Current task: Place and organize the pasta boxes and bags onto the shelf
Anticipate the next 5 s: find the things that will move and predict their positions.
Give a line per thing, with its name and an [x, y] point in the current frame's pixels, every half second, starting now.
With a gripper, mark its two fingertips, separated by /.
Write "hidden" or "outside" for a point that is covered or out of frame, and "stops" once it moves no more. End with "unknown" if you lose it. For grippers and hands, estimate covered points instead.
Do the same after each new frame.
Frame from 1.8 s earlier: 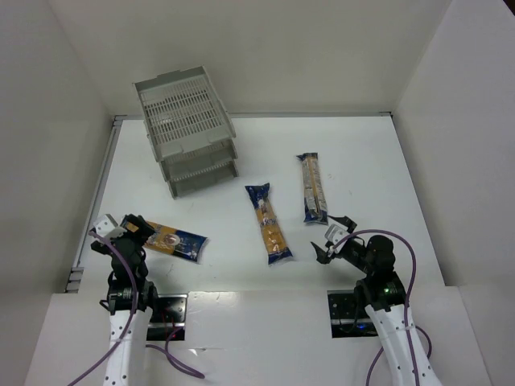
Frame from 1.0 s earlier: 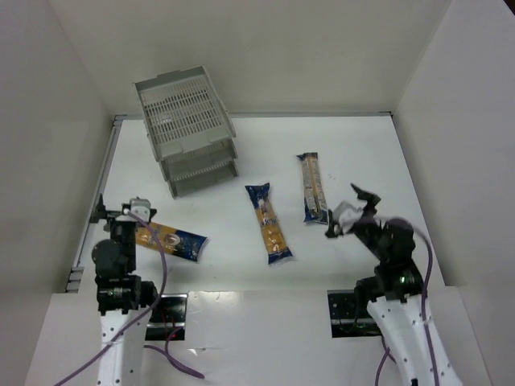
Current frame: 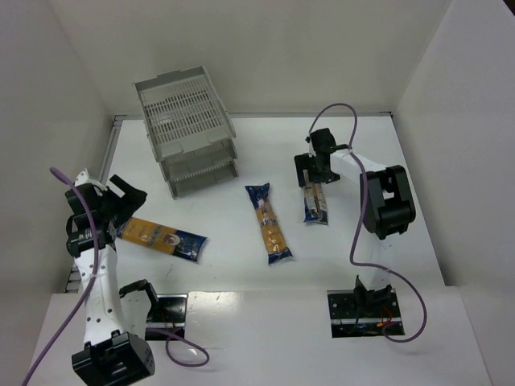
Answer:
blue and yellow spaghetti bag: [313, 188] [311, 189] [307, 175] [301, 159] [297, 132] [268, 113] [250, 116] [235, 124] [230, 126] [212, 116] [184, 97]
robot's left gripper: [126, 210]/[144, 193] [125, 210]/[142, 192] [125, 205]/[142, 189] [126, 203]/[142, 188] [126, 203]/[143, 188] [134, 152]/[162, 157] [216, 150]/[232, 166] [227, 152]/[241, 168] [236, 157]/[241, 161] [232, 149]/[236, 148] [205, 129]/[209, 127]
robot's right gripper: [302, 186]/[325, 182] [306, 181]/[314, 180] [302, 169]/[311, 168] [300, 160]/[309, 159] [298, 136]/[306, 135] [267, 111]/[274, 110] [239, 119]/[245, 120] [232, 119]/[238, 120] [229, 120]/[234, 120] [223, 106]/[240, 103] [266, 98]/[281, 95]

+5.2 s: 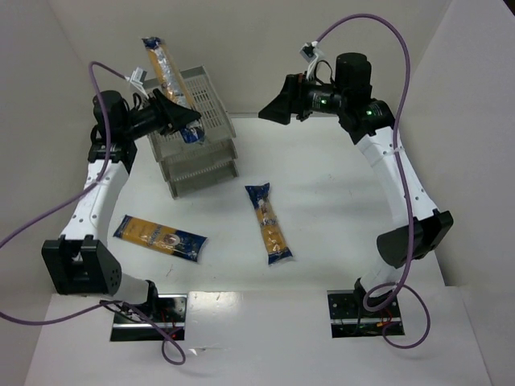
blue and yellow spaghetti bag: [173, 90] [189, 108] [193, 113] stops
blue and yellow spaghetti bag: [269, 224] [269, 224] [269, 224] [269, 224] [269, 224] [269, 224] [271, 223] [265, 223] [240, 216] [230, 189] [215, 166]
robot's left gripper: [197, 117]/[200, 114] [189, 127]/[199, 112] [152, 85]/[171, 74] [118, 179]/[145, 169] [140, 212]/[159, 197] [137, 213]/[154, 197] [136, 213]/[154, 197] [136, 213]/[153, 197] [137, 213]/[154, 196] [135, 210]/[152, 193] [136, 208]/[153, 191]
robot's right gripper: [260, 113]/[275, 107] [263, 120]/[279, 115] [267, 120]/[287, 115] [278, 203]/[298, 186] [277, 224]/[297, 208] [263, 225]/[284, 213] [266, 233]/[286, 224] [265, 230]/[273, 225] [242, 223]/[248, 217] [228, 196]/[237, 192] [215, 177]/[225, 175]

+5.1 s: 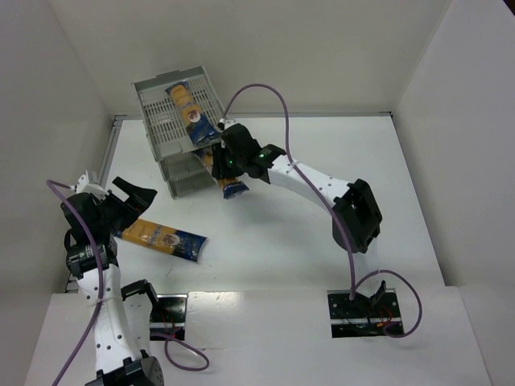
blue and yellow spaghetti bag: [213, 163] [200, 156] [197, 158] [196, 162] [196, 165] [193, 156] [189, 144] [188, 138] stops
robot's left gripper: [137, 207]/[154, 191] [141, 204]/[158, 188] [143, 200]/[160, 184] [144, 200]/[160, 184] [146, 201]/[162, 186] [147, 202]/[162, 187] [146, 202]/[162, 187] [144, 203]/[161, 187] [156, 225]/[171, 204] [157, 250]/[175, 228] [155, 248]/[174, 228]
robot's right gripper: [212, 174]/[222, 172] [196, 167]/[206, 165] [193, 166]/[207, 164] [186, 166]/[210, 160] [216, 200]/[216, 200] [210, 204]/[210, 204] [195, 179]/[195, 179] [189, 180]/[199, 171] [209, 201]/[226, 176] [227, 211]/[244, 188] [234, 203]/[252, 181]

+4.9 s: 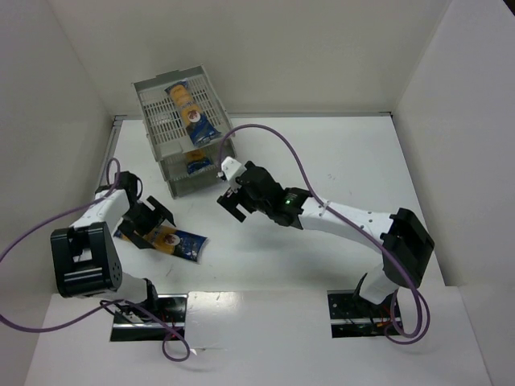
wide blue and yellow spaghetti bag: [161, 238] [159, 238] [165, 226] [176, 213] [181, 192] [179, 175] [179, 175] [194, 188] [225, 213] [238, 220] [222, 202]
robot's left gripper: [155, 247]/[173, 226] [162, 248]/[173, 236] [169, 236]/[173, 232] [179, 221]/[183, 219] [188, 206]/[191, 205] [190, 187]/[193, 187] [190, 186]/[193, 187] [181, 184]/[196, 186] [166, 181]/[187, 181] [151, 177]/[176, 175] [146, 176]/[172, 173]
robot's right gripper: [233, 205]/[250, 182] [233, 201]/[252, 180] [225, 207]/[242, 185] [207, 225]/[217, 204] [197, 229]/[202, 211] [188, 223]/[191, 210] [188, 219]/[189, 213] [203, 228]/[206, 222] [238, 247]/[241, 241] [249, 248]/[254, 245] [229, 230]/[234, 228]

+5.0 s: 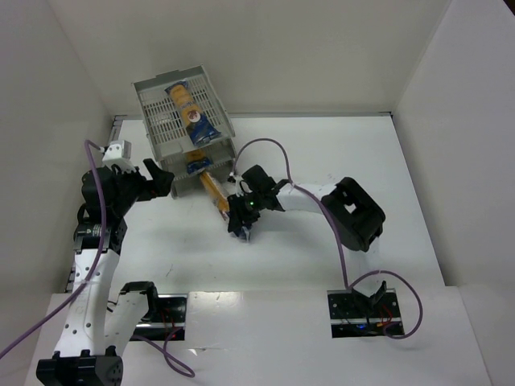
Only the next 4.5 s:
wide blue and yellow spaghetti bag: [222, 203] [211, 188] [203, 185] [203, 185] [201, 179] [195, 164] [192, 158] stops
robot's left gripper: [146, 176]/[172, 173] [143, 175]/[170, 172] [142, 174]/[169, 171] [143, 177]/[169, 175] [140, 179]/[167, 177] [139, 180]/[166, 177] [135, 180]/[163, 176] [127, 186]/[154, 177] [129, 194]/[153, 184] unknown
robot's right gripper: [229, 230]/[234, 228] [213, 213]/[219, 212] [203, 196]/[222, 194] [220, 215]/[221, 214] [218, 209]/[218, 209] [206, 187]/[206, 187] [198, 196]/[210, 173] [270, 159]/[294, 143] [327, 185]/[350, 187] unknown

